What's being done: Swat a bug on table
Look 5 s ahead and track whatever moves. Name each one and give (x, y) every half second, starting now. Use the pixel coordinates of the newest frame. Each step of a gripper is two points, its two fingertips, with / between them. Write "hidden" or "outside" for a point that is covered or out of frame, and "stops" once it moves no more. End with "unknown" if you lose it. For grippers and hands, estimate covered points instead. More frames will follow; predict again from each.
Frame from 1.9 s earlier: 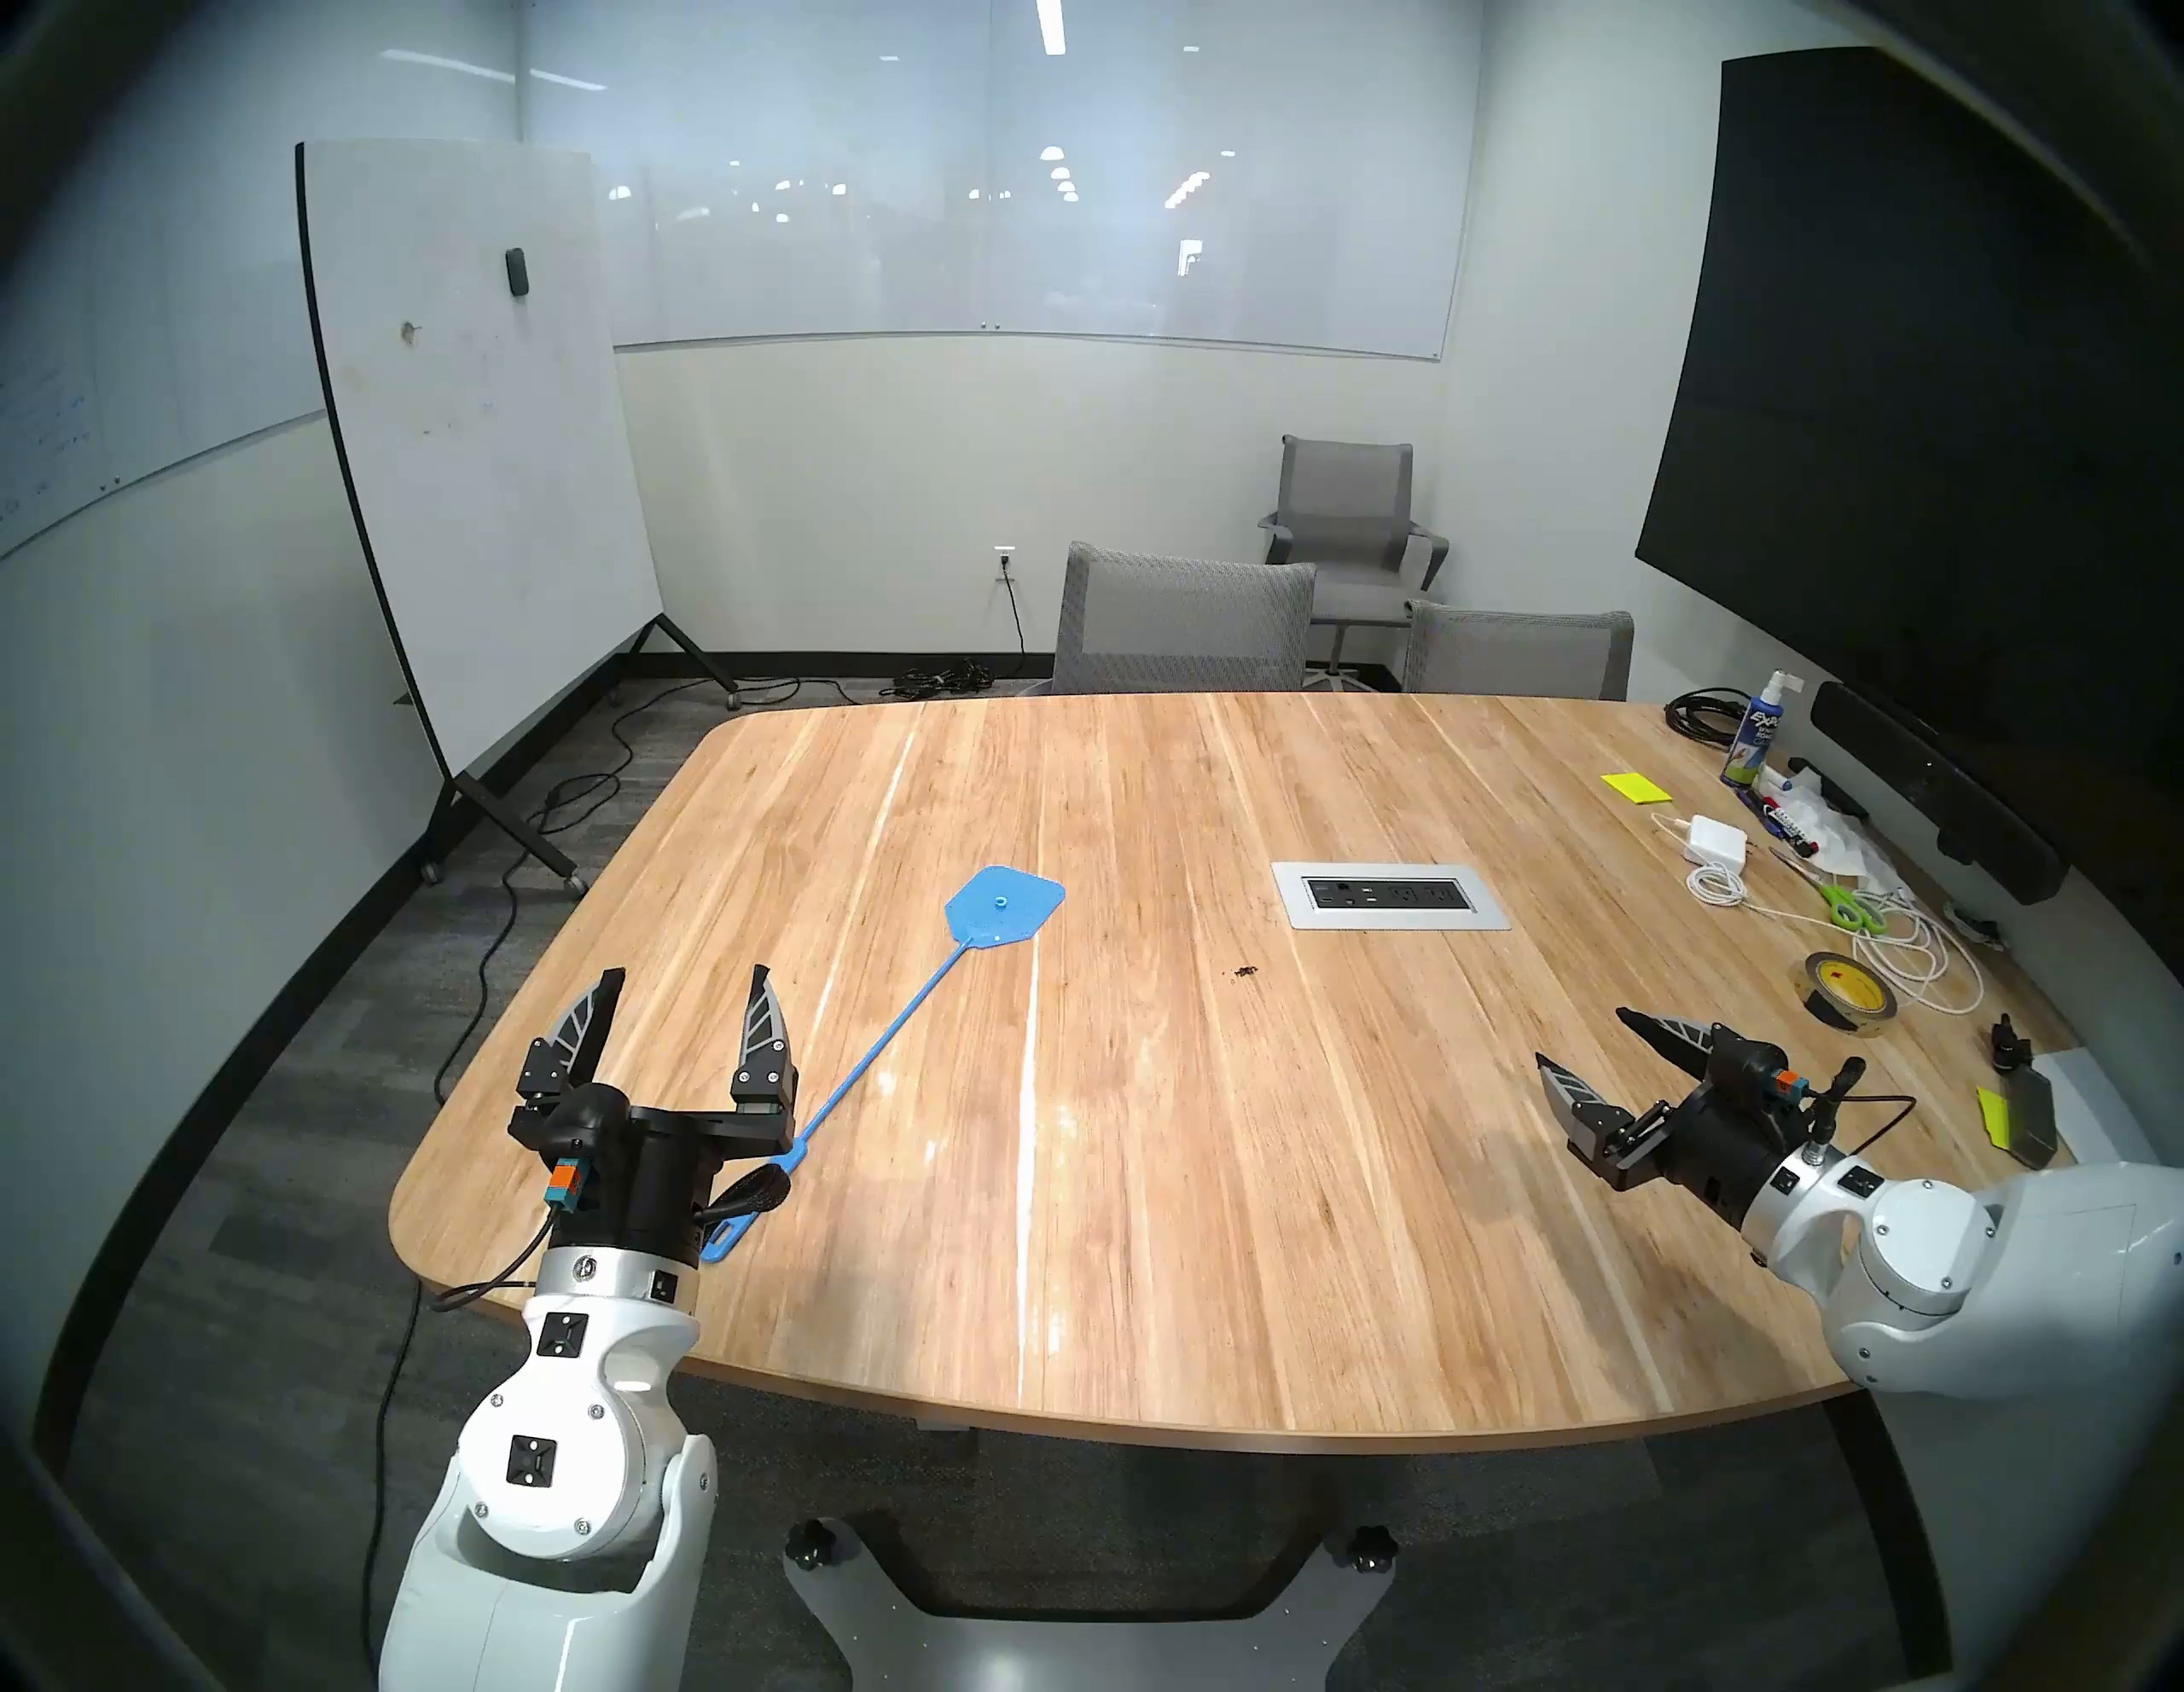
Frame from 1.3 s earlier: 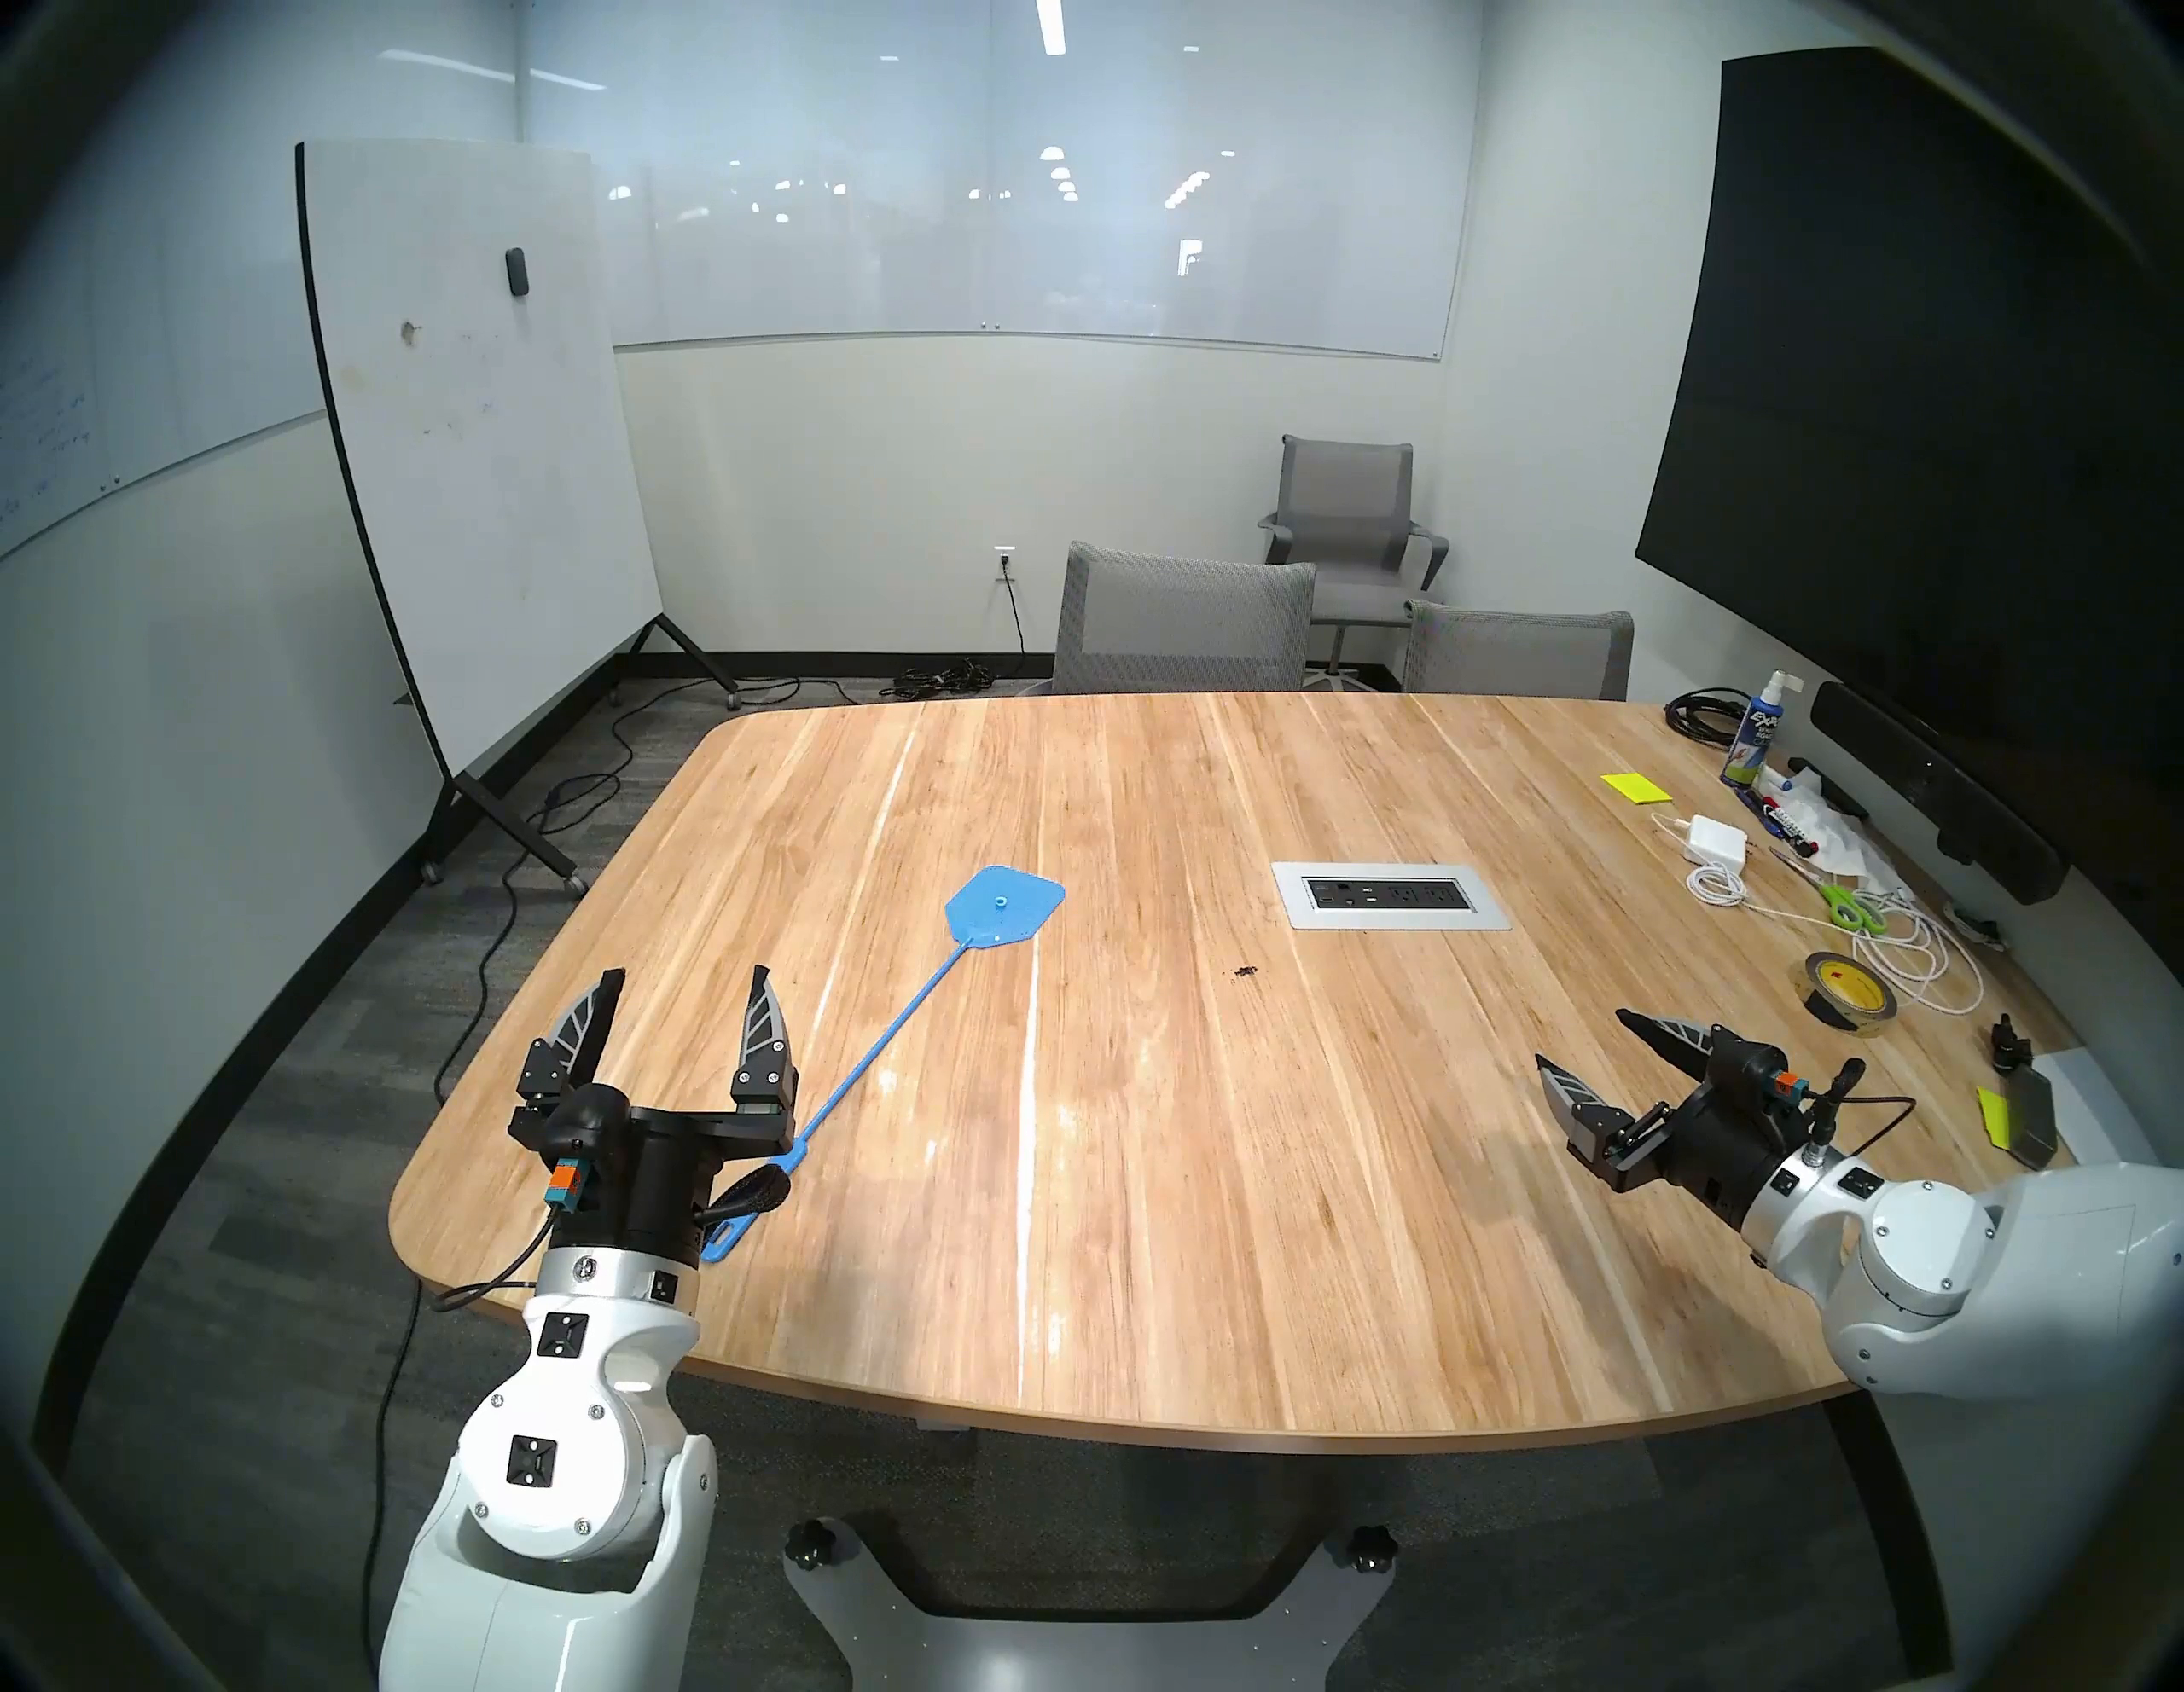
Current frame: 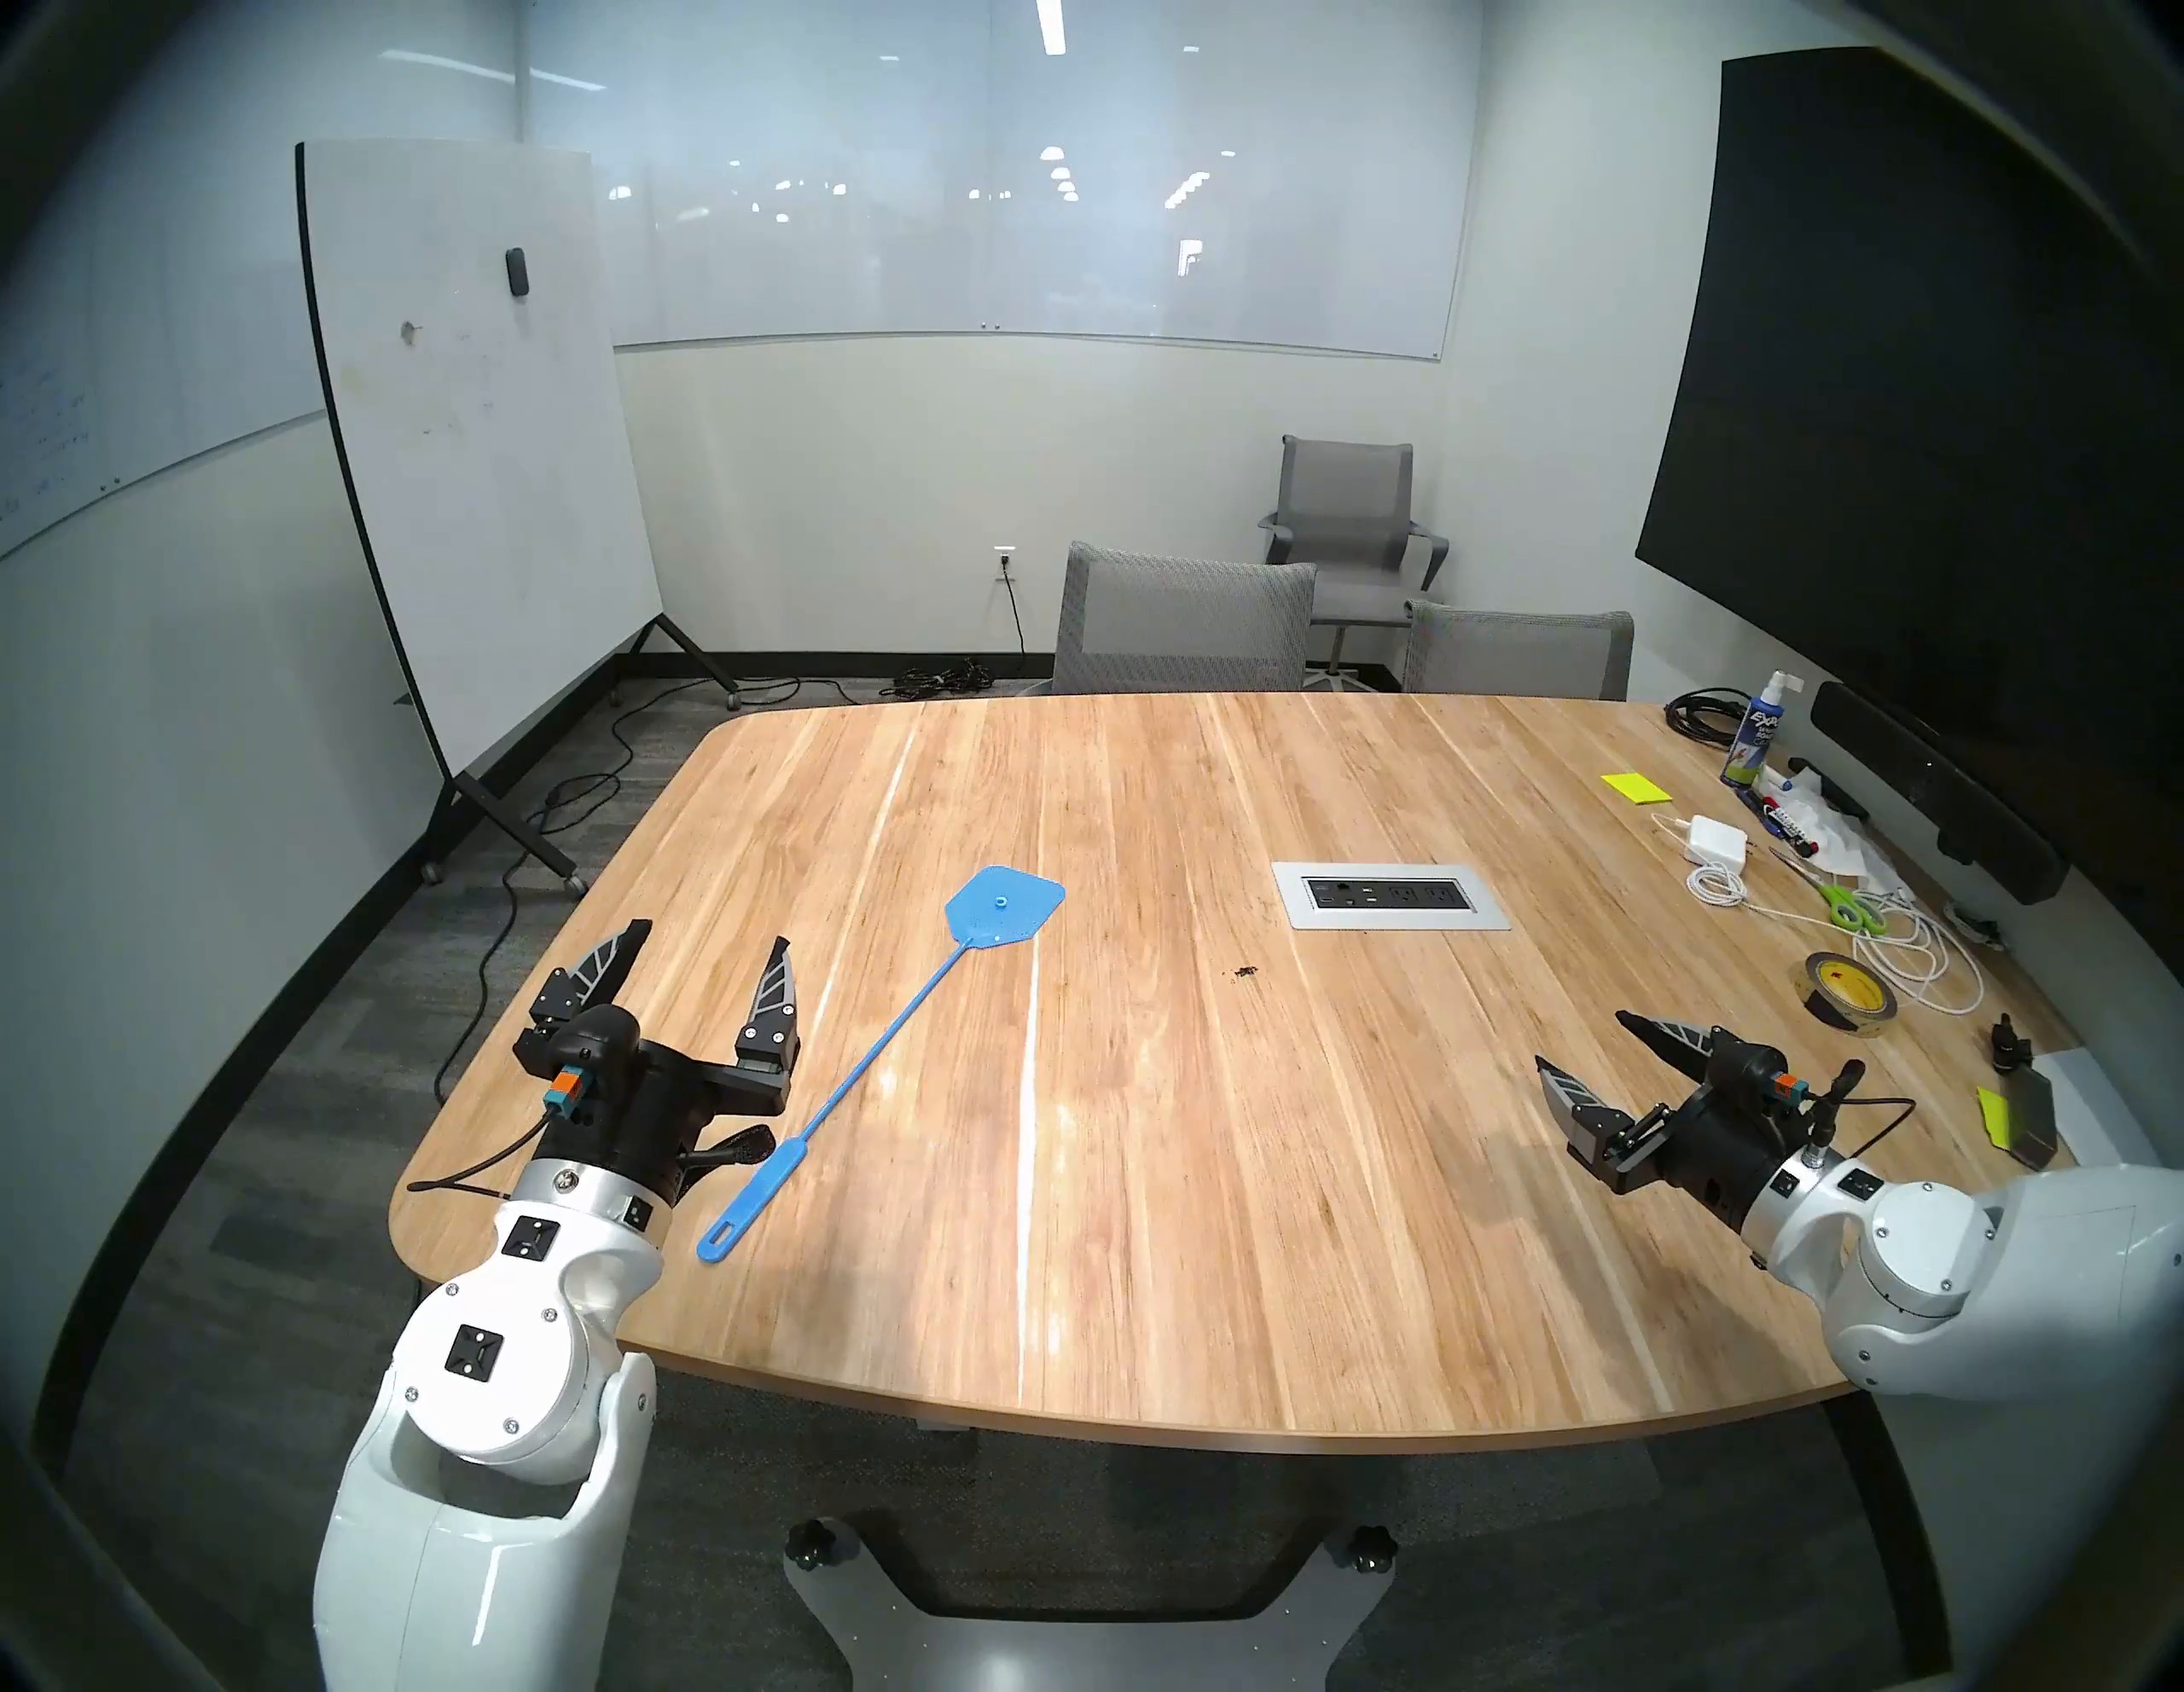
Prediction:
robot's left gripper: (656, 924)/(779, 942) (719, 933)/(826, 958) (771, 966)/(868, 1010) (775, 1004)/(871, 1045) (780, 1026)/(872, 1073) (777, 1017)/(870, 1062) (778, 1060)/(870, 1107) (779, 1079)/(871, 1120) (763, 1090)/(851, 1126) (768, 1099)/(854, 1135) (784, 1110)/(843, 1136)

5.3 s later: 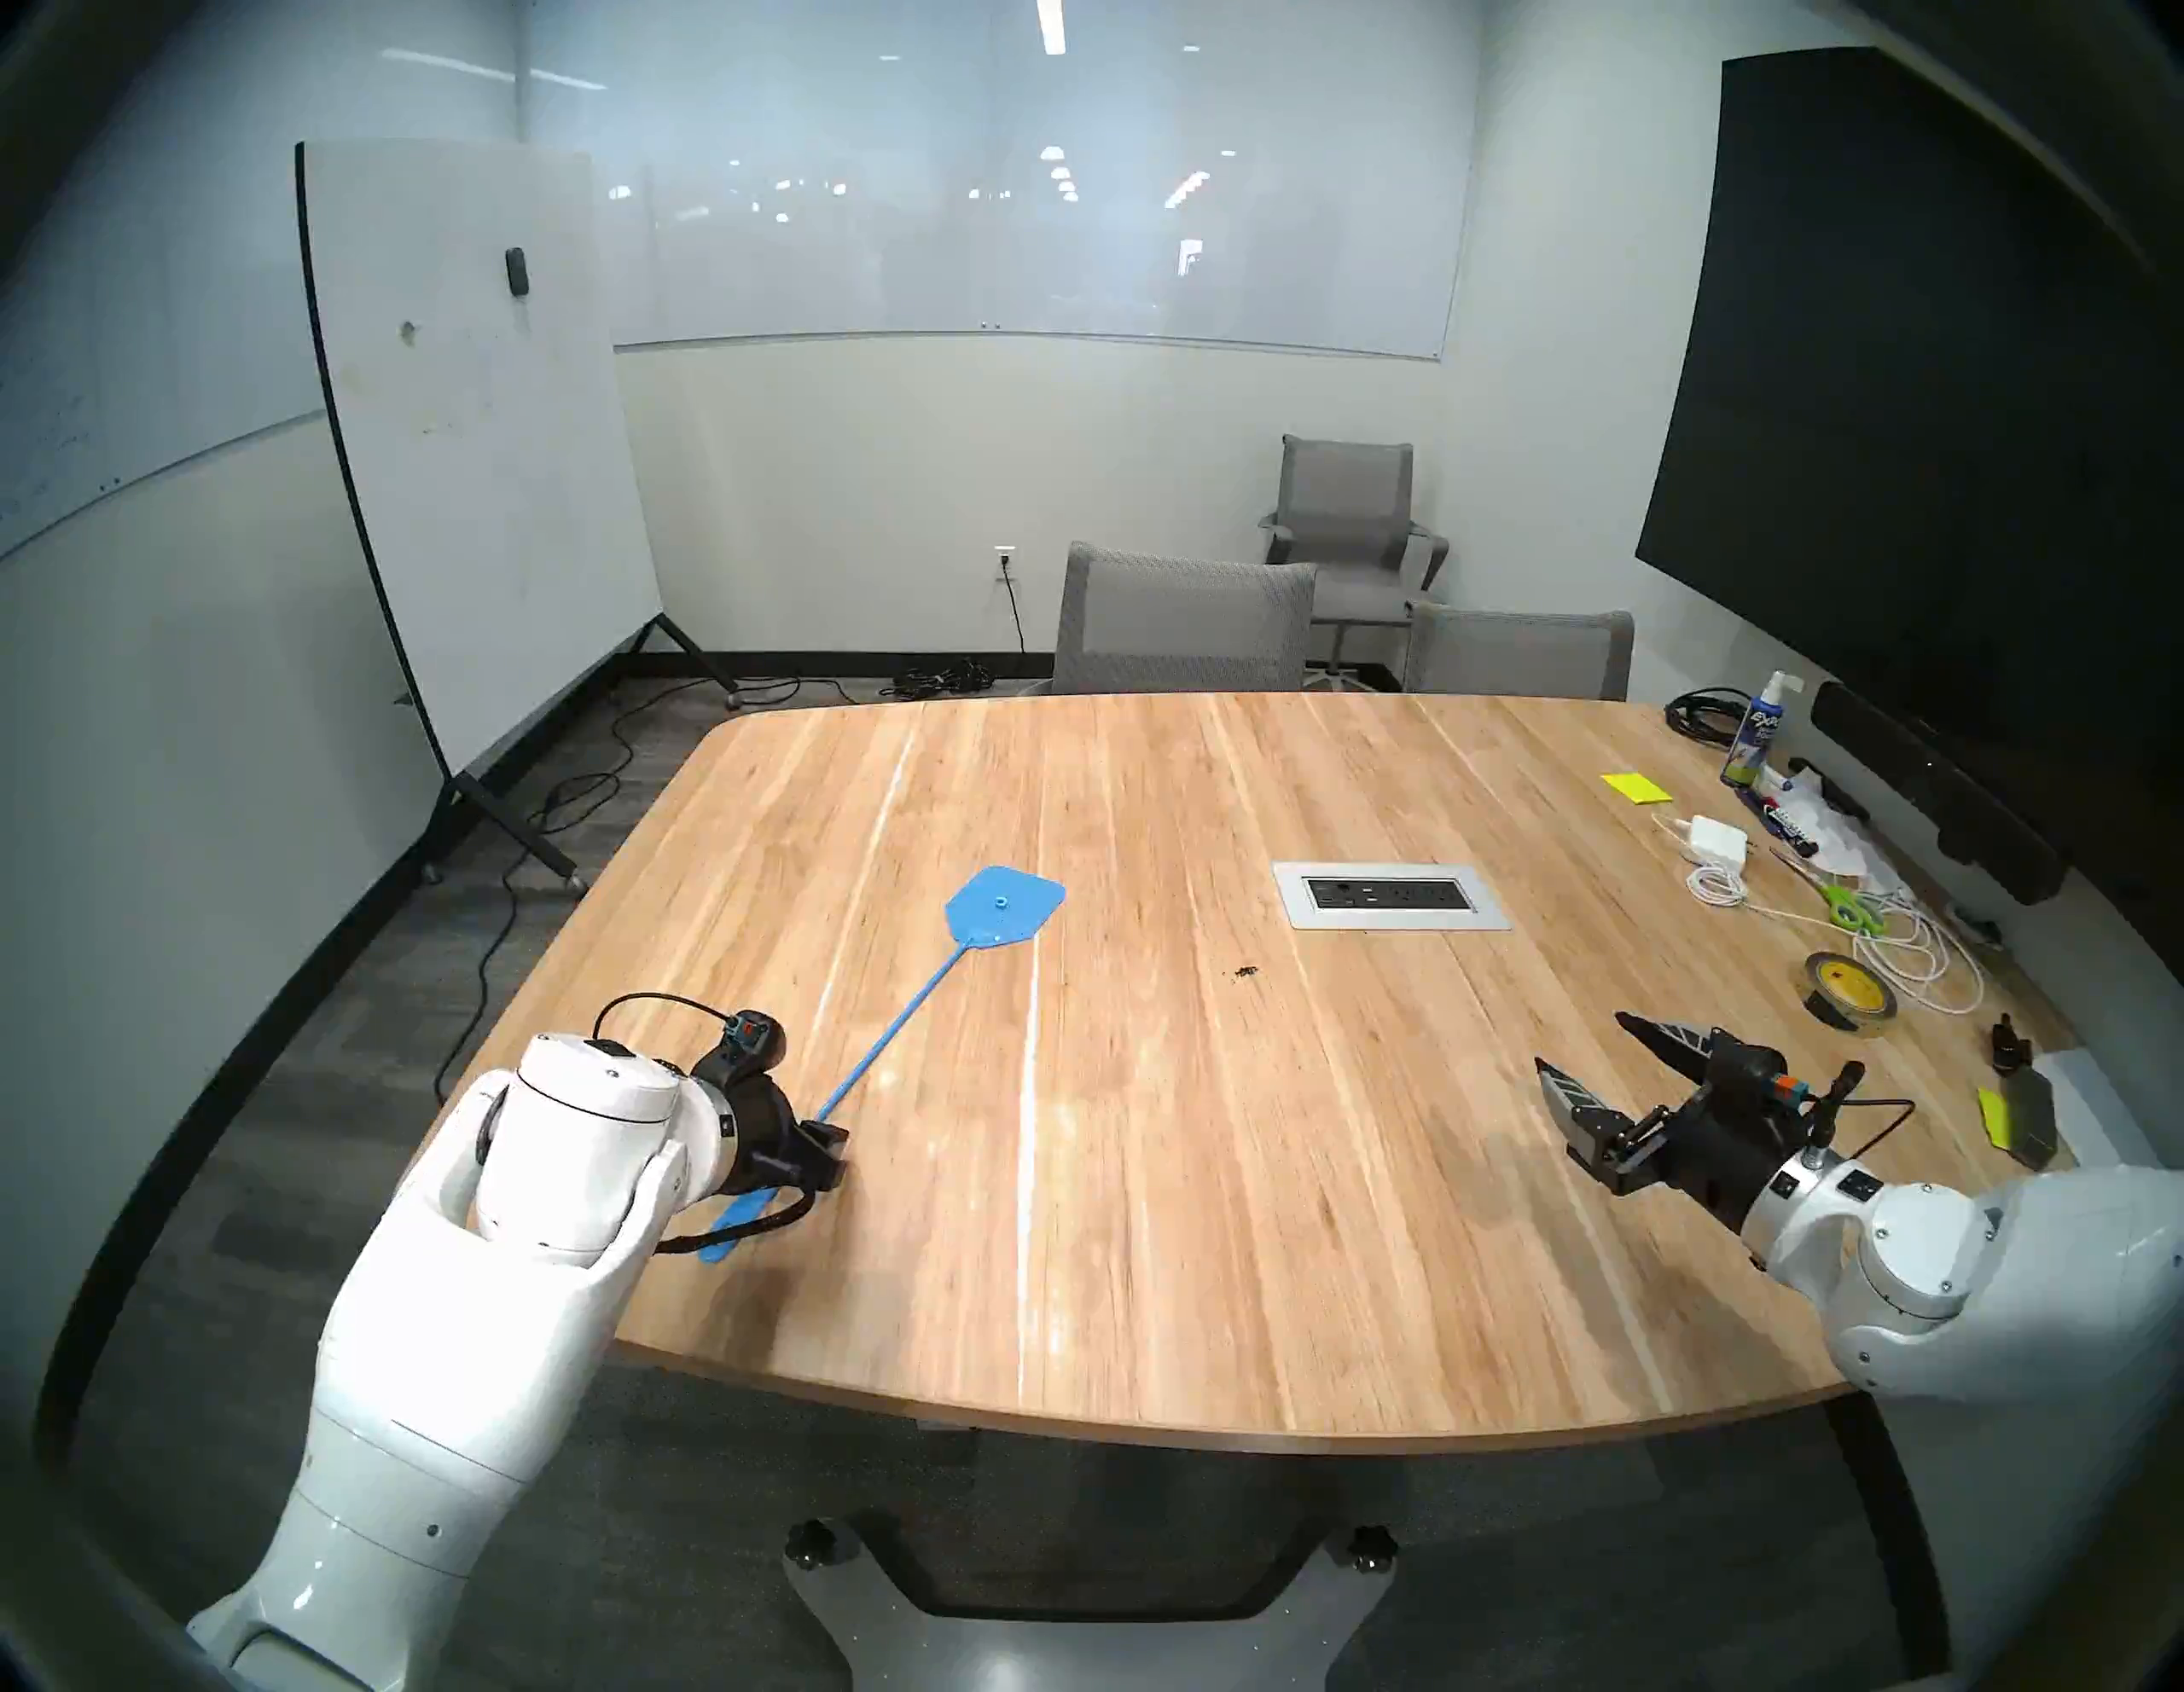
blue fly swatter: (891, 1034) (891, 1034) (891, 1034) (891, 1034) (889, 1051) (883, 1079) (868, 1104) (852, 1127) (837, 1140) (822, 1154) (806, 1167)
robot's left gripper: (784, 1112)/(842, 1137) (785, 1119)/(838, 1142) (784, 1124)/(836, 1147) (790, 1133)/(831, 1151) (792, 1152)/(821, 1166) (788, 1194)/(817, 1210) (767, 1224)/(796, 1240) (746, 1256)/(777, 1271) (730, 1281)/(761, 1295) (710, 1299)/(741, 1314) (686, 1322)/(717, 1337)

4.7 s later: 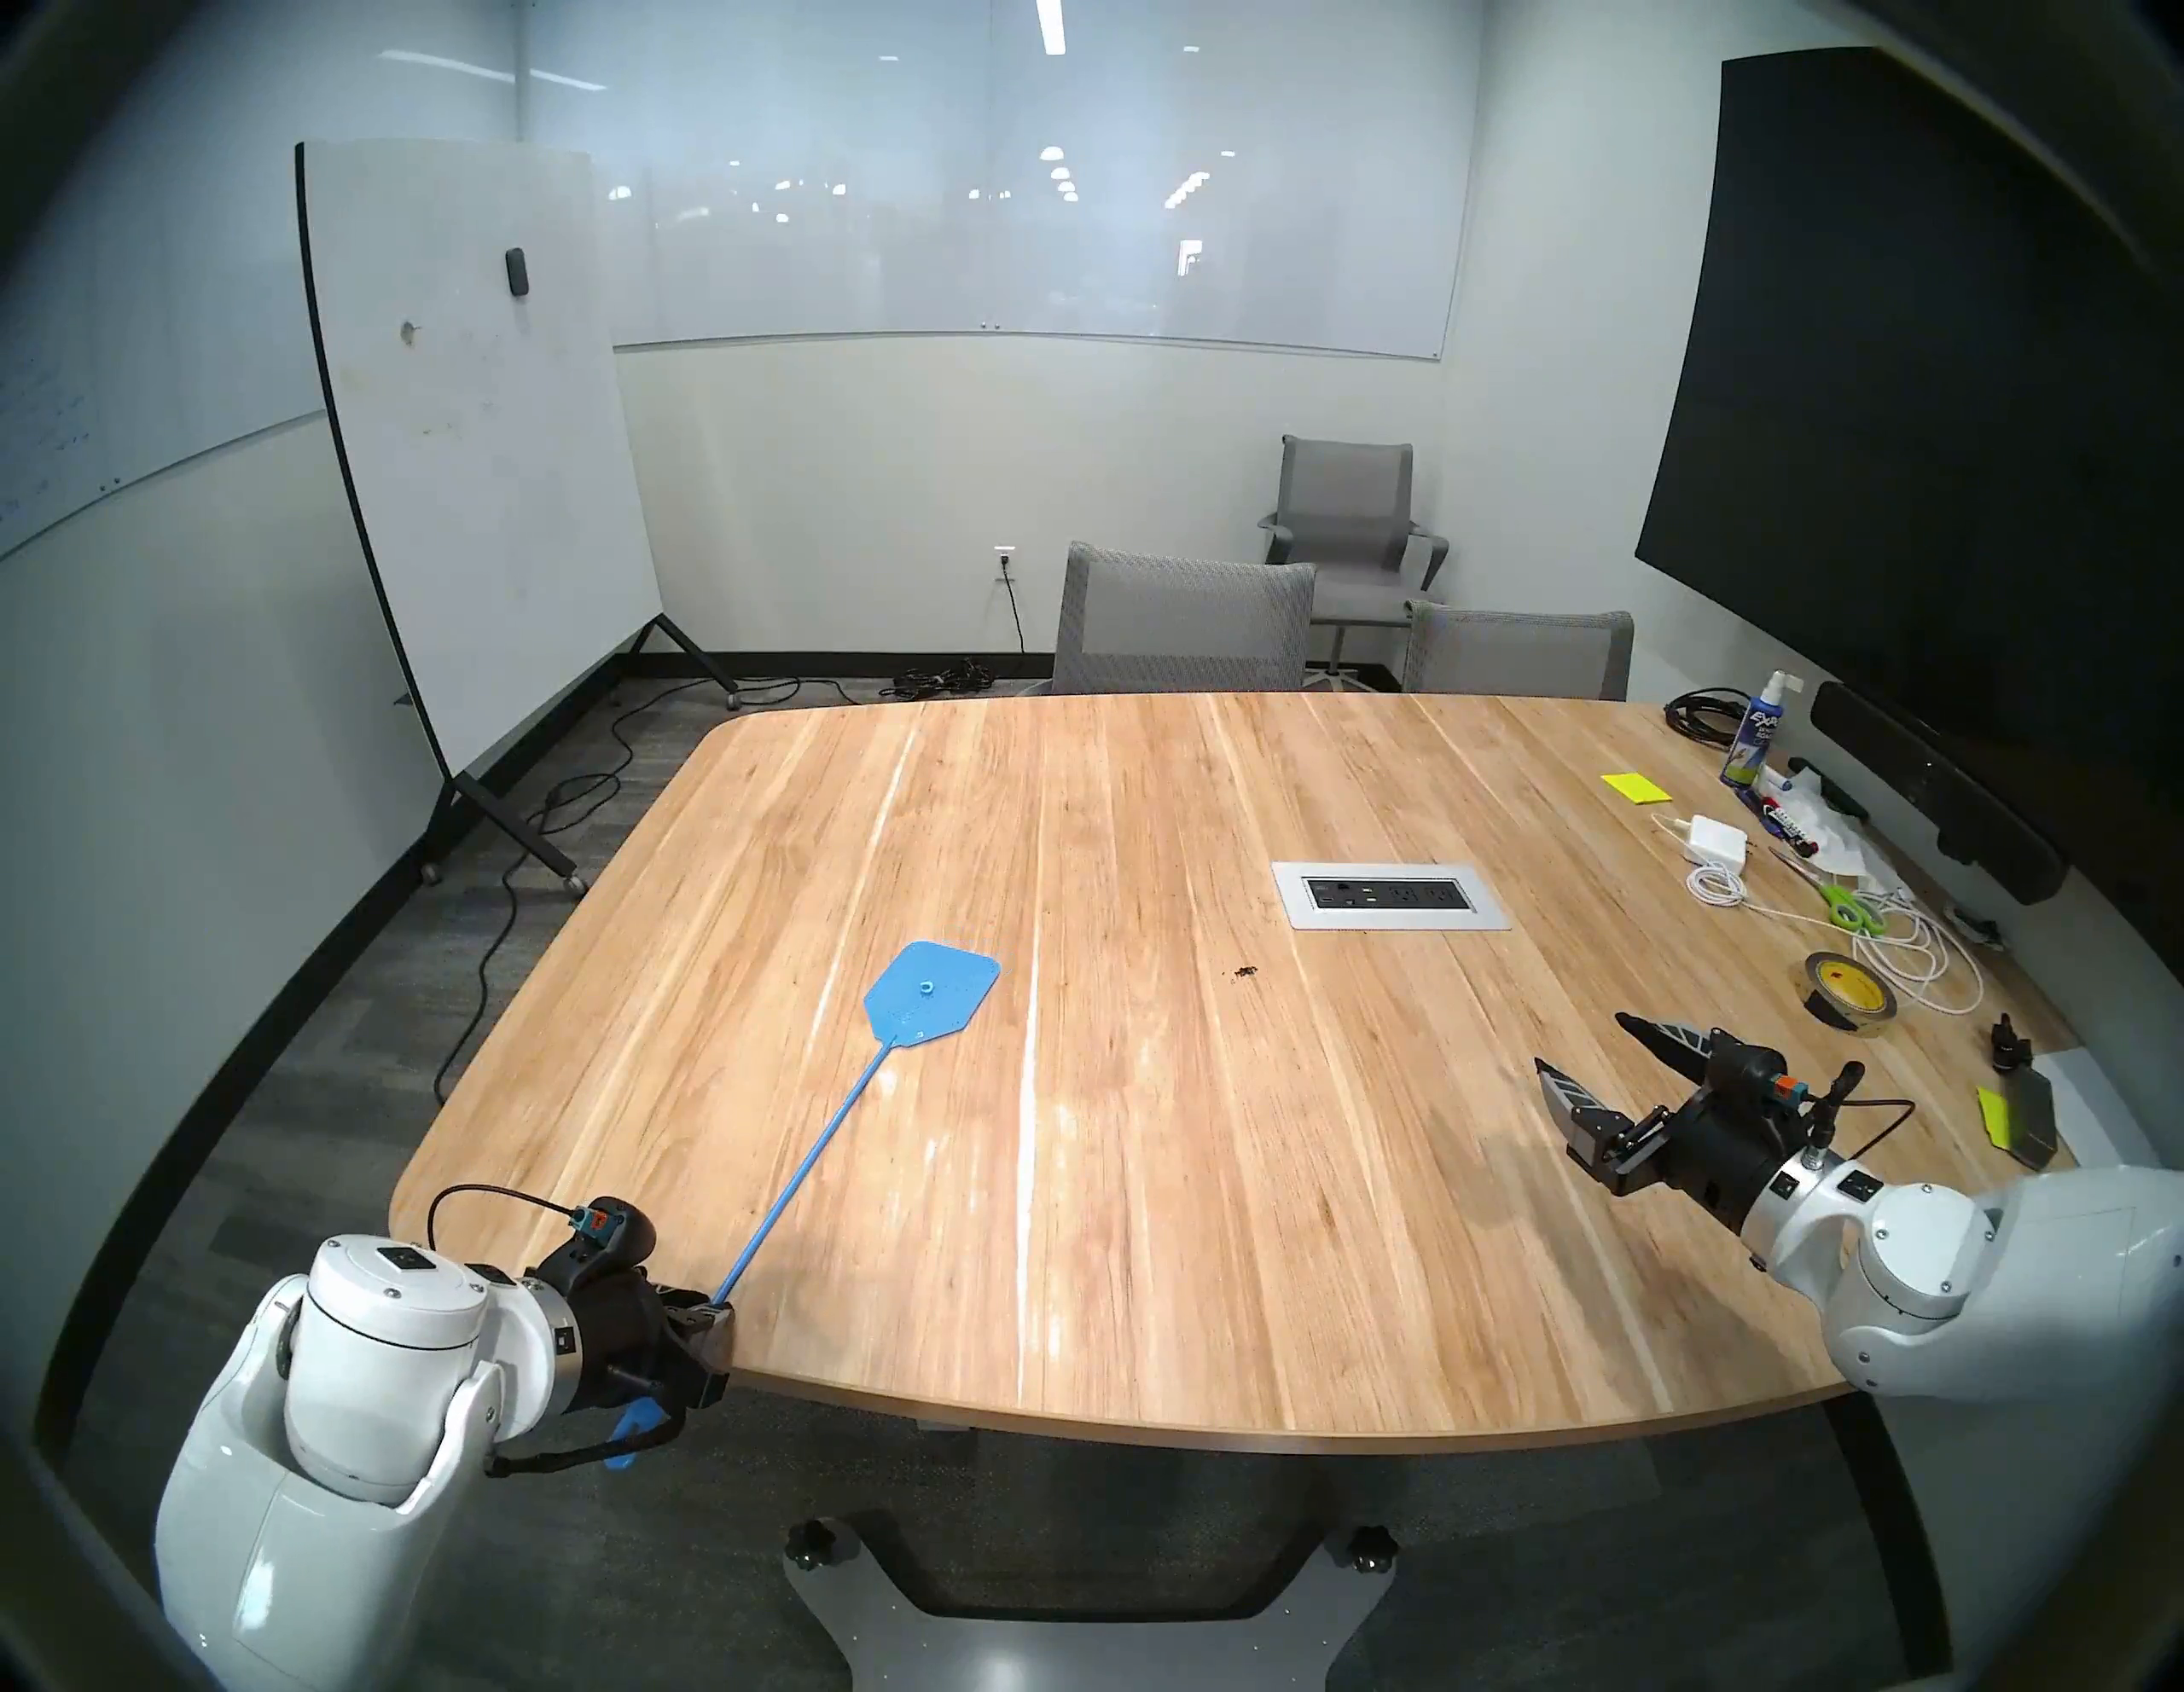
robot's left gripper: (697, 1310)/(729, 1325) (681, 1329)/(712, 1344) (678, 1335)/(712, 1352) (659, 1333)/(728, 1368) (622, 1362)/(702, 1401) (617, 1380)/(698, 1418) (620, 1391)/(698, 1426) (623, 1390)/(684, 1417) (640, 1402)/(675, 1419) (647, 1407)/(672, 1419) (653, 1369)/(672, 1378)

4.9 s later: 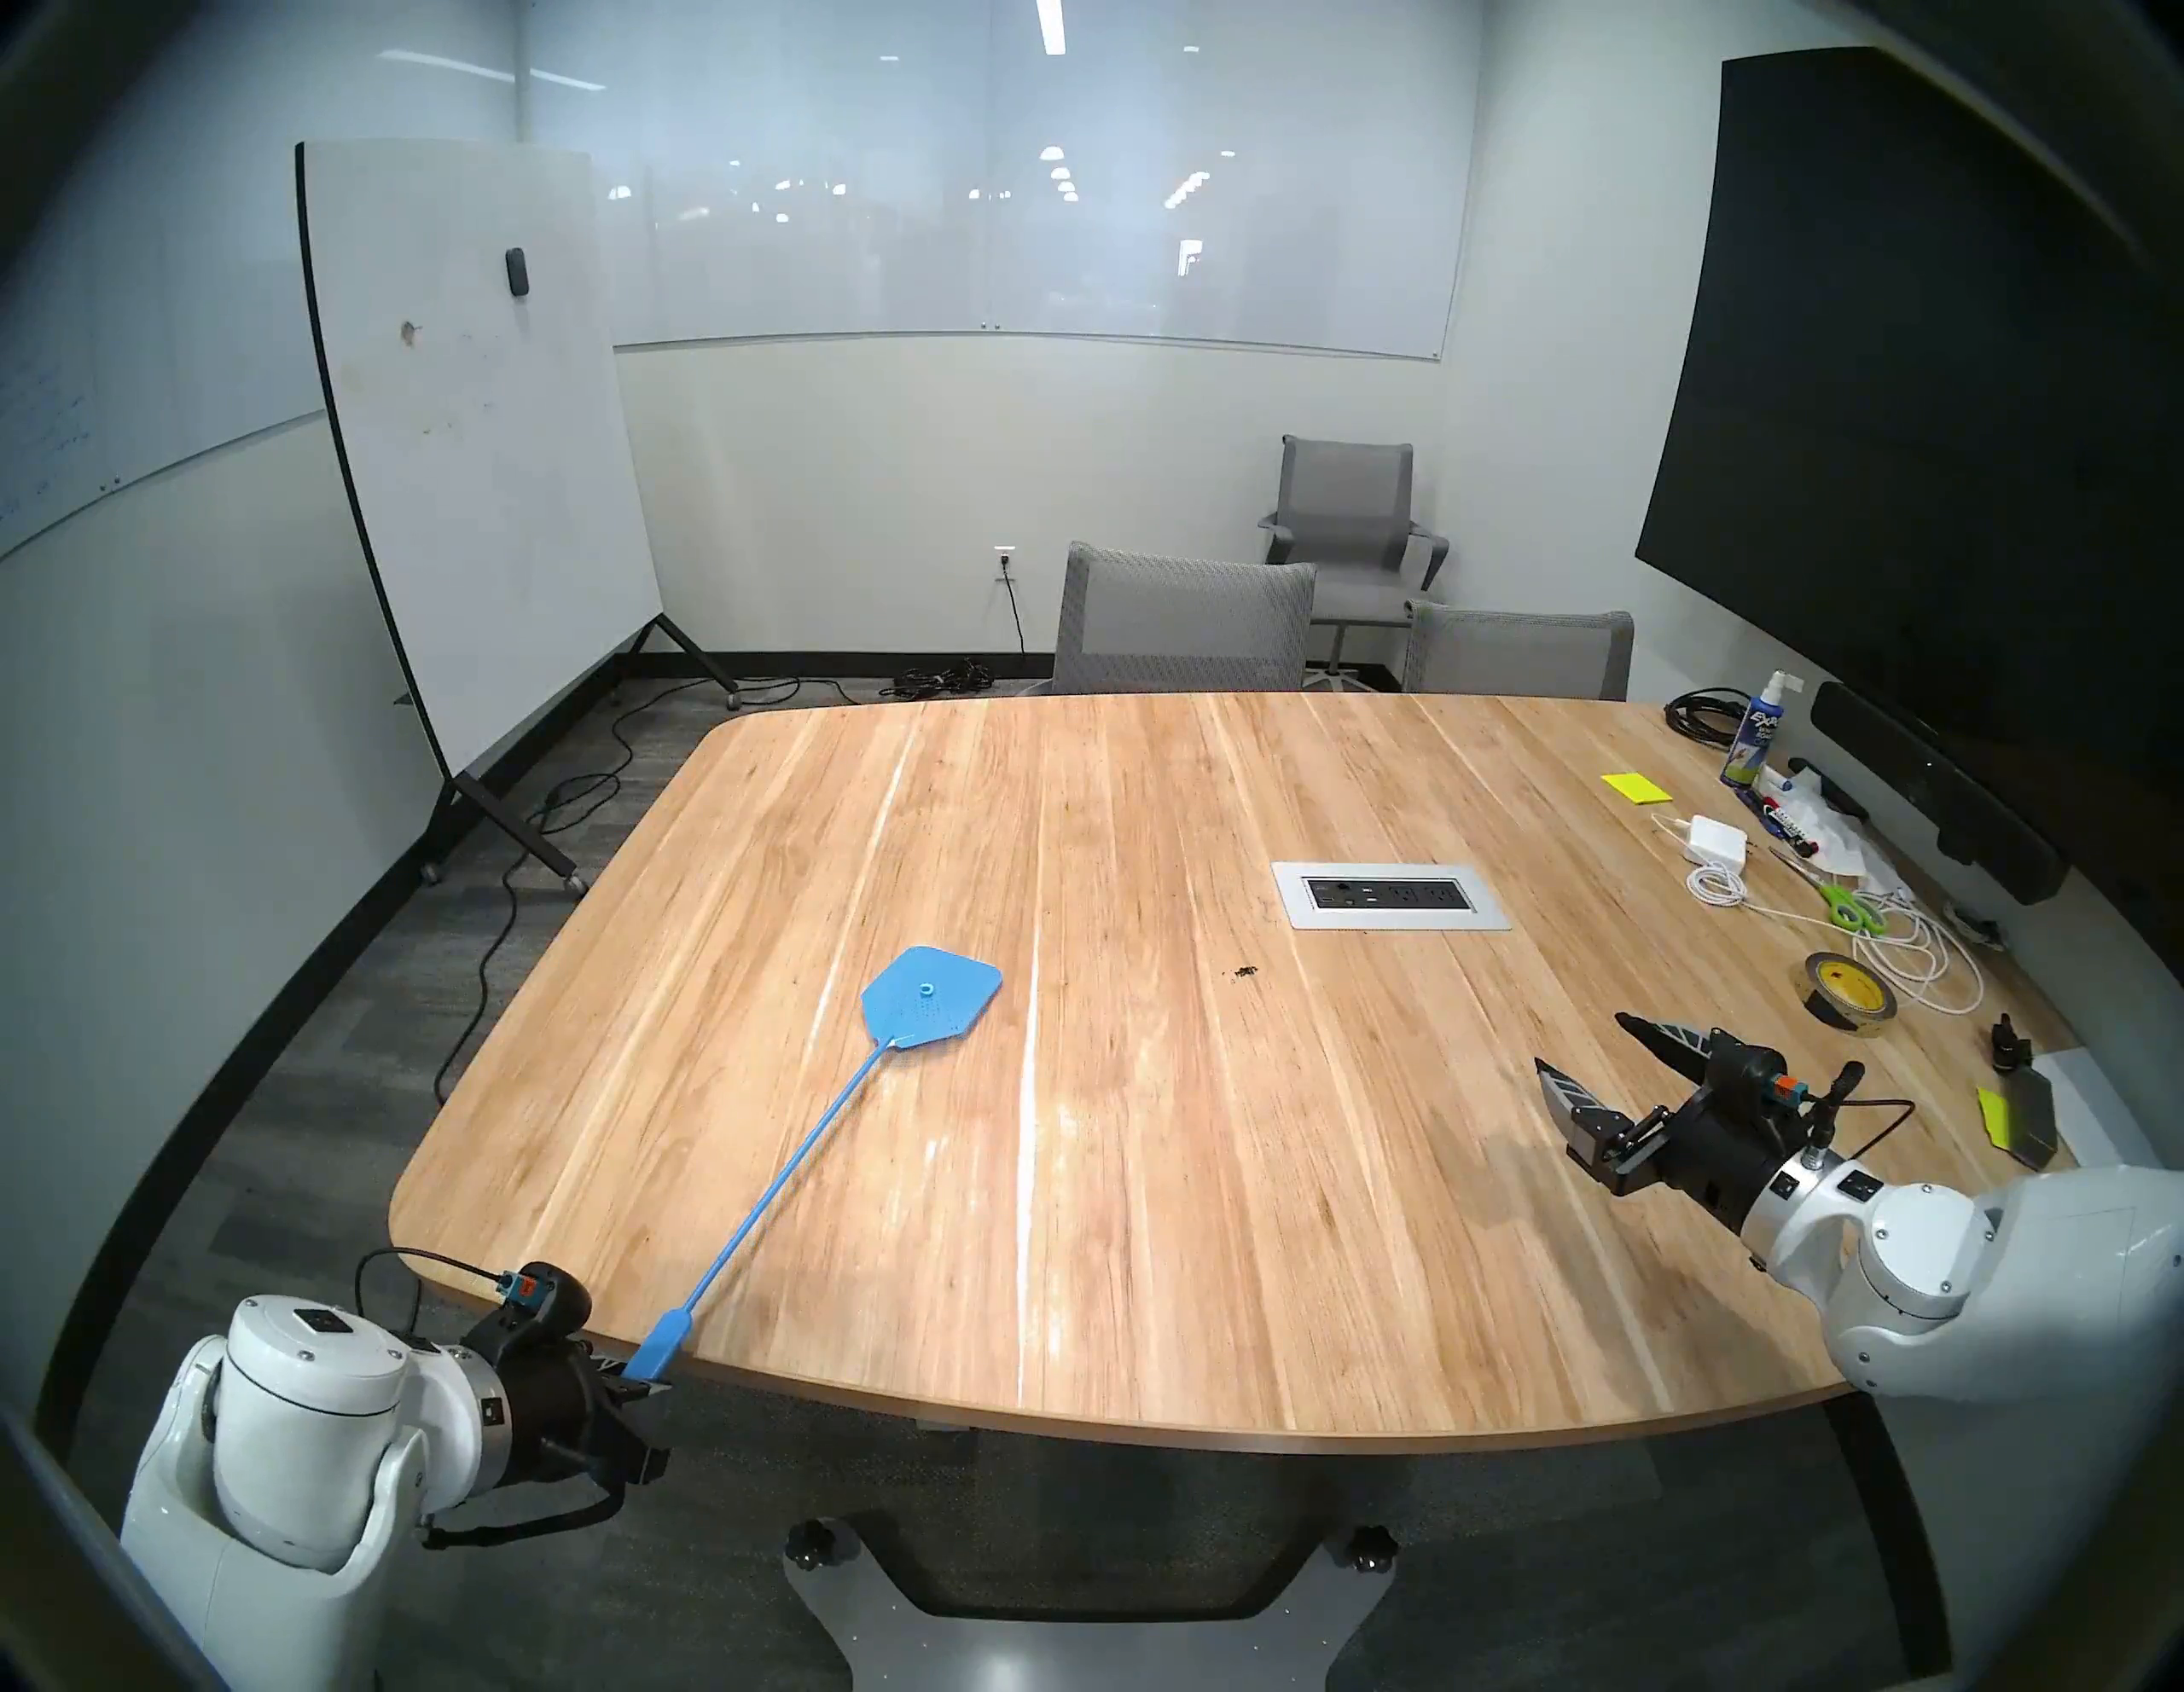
blue fly swatter: (802, 1160) (848, 1089) (925, 1006) (1017, 959) (1071, 921) (1110, 911) (1151, 920) (1189, 929) (1211, 937) (1182, 941) (1163, 952)
robot's left gripper: (651, 1380)/(671, 1390) (681, 1304)/(701, 1314) (753, 1223)/(772, 1234) (846, 1163)/(864, 1176) (914, 1118)/(932, 1129) (962, 1090)/(980, 1101) (1019, 1081)/(1034, 1093) (1039, 1065)/(1053, 1077) (1054, 1063)/(1067, 1077) (1017, 1052)/(1030, 1066) (995, 1058)/(1006, 1072)

